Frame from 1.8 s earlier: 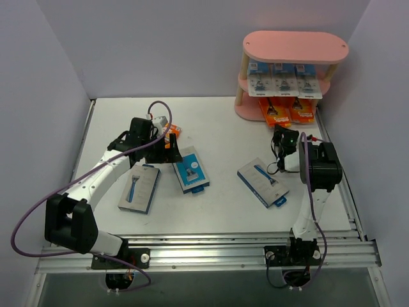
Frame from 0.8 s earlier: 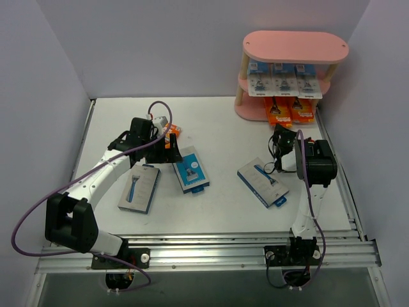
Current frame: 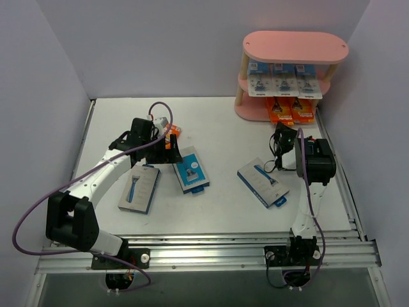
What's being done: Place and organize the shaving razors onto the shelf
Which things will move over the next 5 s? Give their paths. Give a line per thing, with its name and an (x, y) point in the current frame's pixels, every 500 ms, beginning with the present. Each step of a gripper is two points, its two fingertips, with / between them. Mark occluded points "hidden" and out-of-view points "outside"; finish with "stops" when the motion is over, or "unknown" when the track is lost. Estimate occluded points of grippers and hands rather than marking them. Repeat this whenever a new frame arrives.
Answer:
robot's left gripper: (165, 161)/(183, 161) (165, 162)/(183, 161) (165, 162)/(183, 161) (165, 162)/(183, 161) (164, 162)/(182, 161) (162, 161)/(180, 161) (149, 154)/(169, 153) (136, 149)/(155, 144) (140, 150)/(158, 145) (144, 151)/(162, 145) (146, 151)/(163, 145)
robot's right gripper: (280, 122)/(280, 122) (281, 121)/(281, 121) (281, 120)/(281, 121) (282, 116)/(280, 124) (281, 119)/(278, 132) (271, 128)/(272, 140) (226, 126)/(233, 129) (183, 125)/(192, 123) (183, 120)/(190, 119) (178, 123)/(185, 124) (175, 122)/(179, 123)

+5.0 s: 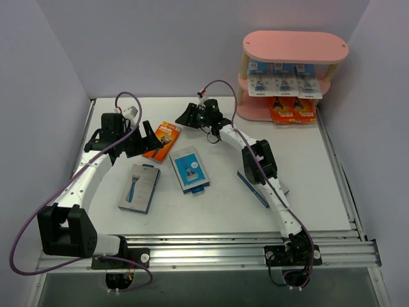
orange Gillette razor box: (162, 141) (161, 142) (160, 142) (177, 125) (183, 144) (185, 148) (193, 155) (193, 163) (195, 165) (196, 172) (201, 187)
robot's left gripper: (146, 151)/(163, 145) (146, 150)/(163, 145) (147, 151)/(163, 145) (147, 151)/(164, 145) (153, 148)/(170, 146) (169, 143)/(183, 153) (173, 144)/(185, 157) (187, 155)/(190, 166) (189, 163)/(190, 167) (194, 168)/(194, 173) (198, 184)/(198, 188)
robot's right gripper: (175, 122)/(179, 123) (174, 127)/(177, 128) (176, 131)/(176, 131) (184, 112)/(184, 112) (198, 131)/(198, 131) (200, 132)/(200, 132) (210, 140)/(210, 140) (209, 143)/(209, 143) (217, 142)/(220, 138) (224, 151)/(230, 143) (228, 166)/(233, 159)

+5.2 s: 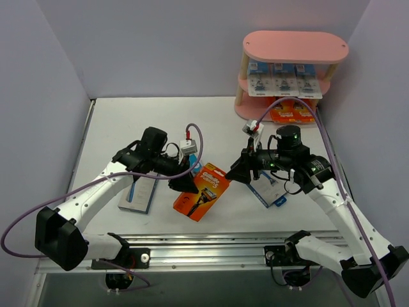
orange Gillette razor box: (203, 192) (203, 197) (204, 201) (201, 201) (199, 200) (197, 201) (194, 198) (192, 193) (193, 180) (201, 183) (225, 162)
robot's left gripper: (198, 187)/(199, 192) (200, 198)/(200, 203) (201, 195)/(201, 200) (198, 196)/(199, 201) (196, 194)/(197, 200) (195, 194)/(196, 199) (193, 191)/(194, 196) (191, 186)/(193, 192) (189, 162)/(193, 169) (151, 134)/(168, 141) (143, 145)/(161, 149)
robot's right gripper: (226, 175)/(229, 169) (220, 183)/(223, 177) (217, 189)/(219, 186) (215, 191)/(217, 187) (215, 190)/(216, 186) (214, 191)/(215, 188) (213, 191)/(213, 188) (211, 188)/(212, 186) (213, 172)/(214, 170) (218, 177)/(219, 176) (235, 161)/(237, 162)

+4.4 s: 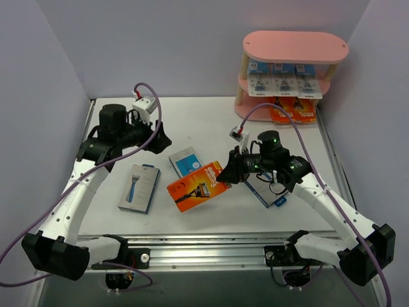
orange Gillette razor box: (198, 186) (222, 164) (246, 143) (265, 129) (268, 117) (262, 109) (258, 107) (258, 110) (257, 114) (256, 112) (257, 109)
robot's left gripper: (157, 134)/(172, 142) (144, 144)/(162, 148) (143, 146)/(162, 149) (150, 148)/(172, 154) (152, 149)/(174, 156) (155, 150)/(177, 158) (156, 151)/(178, 159) (156, 152)/(178, 160) stops
robot's right gripper: (217, 178)/(218, 177) (229, 166)/(231, 166) (260, 149)/(261, 151) (276, 137)/(277, 139) (275, 128)/(275, 130) (269, 116)/(269, 118) (261, 117)/(262, 119) (263, 121)/(263, 123) (262, 127)/(262, 129) (260, 125)/(260, 127) (260, 122)/(259, 124)

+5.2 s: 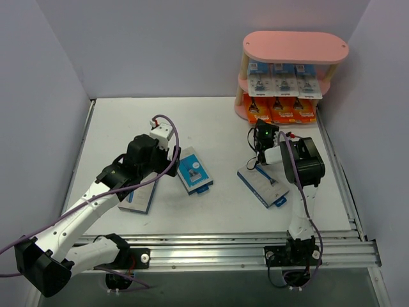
robot's left gripper: (159, 154)/(180, 162) (159, 154)/(180, 162) (160, 154)/(181, 163) (160, 154)/(181, 163) (160, 154)/(181, 163) (160, 154)/(181, 163) (159, 155)/(180, 164) (156, 155)/(177, 164) (146, 152)/(169, 158) (132, 150)/(156, 153) (132, 151)/(155, 153)
robot's right gripper: (259, 120)/(259, 122) (258, 118)/(258, 120) (257, 116)/(257, 118) (257, 115)/(256, 118) (256, 112)/(255, 120) (255, 114)/(253, 125) (256, 113)/(255, 125) (243, 116)/(246, 128) (227, 114)/(242, 123) (206, 172)/(223, 169) (214, 189)/(222, 192)

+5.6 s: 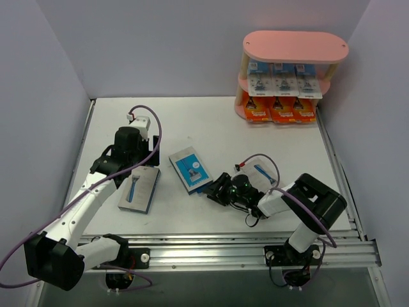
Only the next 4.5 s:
grey razor box with blue label: (191, 170) (191, 170) (191, 169) (189, 166) (189, 160) (199, 145) (209, 131) (215, 119) (222, 102) (224, 93)
robot's right gripper: (203, 192)/(207, 195) (200, 192)/(202, 194) (198, 190)/(200, 192) (198, 187)/(198, 187) (198, 178)/(198, 178) (205, 153)/(205, 153) (212, 145)/(212, 145) (220, 120)/(220, 120) (226, 111)/(226, 111) (239, 92)/(239, 92)

